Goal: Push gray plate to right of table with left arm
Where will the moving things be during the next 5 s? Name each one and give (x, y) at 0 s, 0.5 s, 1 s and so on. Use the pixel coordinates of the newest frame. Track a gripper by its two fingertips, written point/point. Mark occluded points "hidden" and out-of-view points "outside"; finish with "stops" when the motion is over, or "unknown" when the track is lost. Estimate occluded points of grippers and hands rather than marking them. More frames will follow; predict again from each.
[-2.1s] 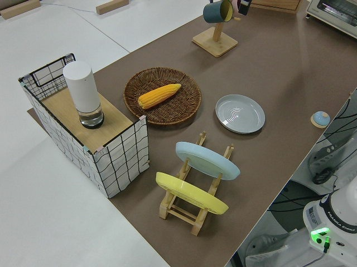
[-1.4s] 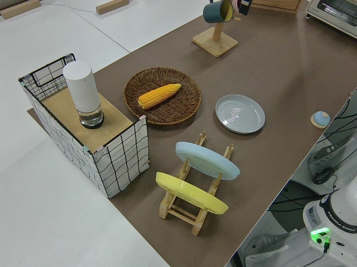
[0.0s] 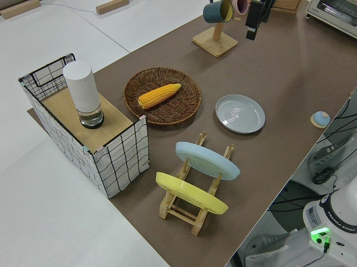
black robot gripper: (250, 38)/(264, 21) (249, 54)/(262, 36) (246, 71)/(259, 54) (242, 93)/(255, 75) (238, 114)/(251, 96) (235, 122)/(249, 104) (232, 130)/(246, 112) (230, 137)/(243, 119) (232, 132)/(238, 124) (232, 130)/(237, 125) (233, 129)/(235, 126)

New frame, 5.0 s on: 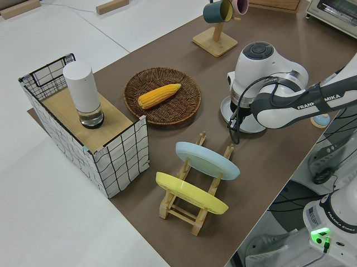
gray plate: (245, 113) (256, 102) (269, 93) (282, 84) (296, 75) (304, 69) (308, 66) stops
black robot gripper: (233, 129)/(235, 126) (246, 116)/(248, 113) (261, 106)/(263, 103) (276, 97)/(279, 94) (292, 88)/(295, 85) (301, 82)/(304, 79) (303, 79)/(307, 74) (293, 79)/(303, 69) (284, 79)/(299, 64) (275, 71)/(292, 54) (266, 59)/(284, 43)

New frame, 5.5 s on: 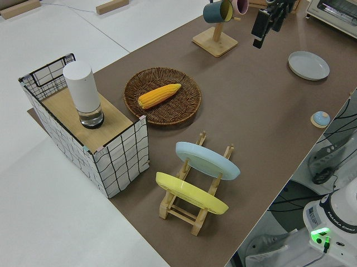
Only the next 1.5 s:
black robot gripper: (257, 47)/(276, 31) (253, 45)/(271, 28) (249, 43)/(267, 26) (247, 41)/(264, 24)

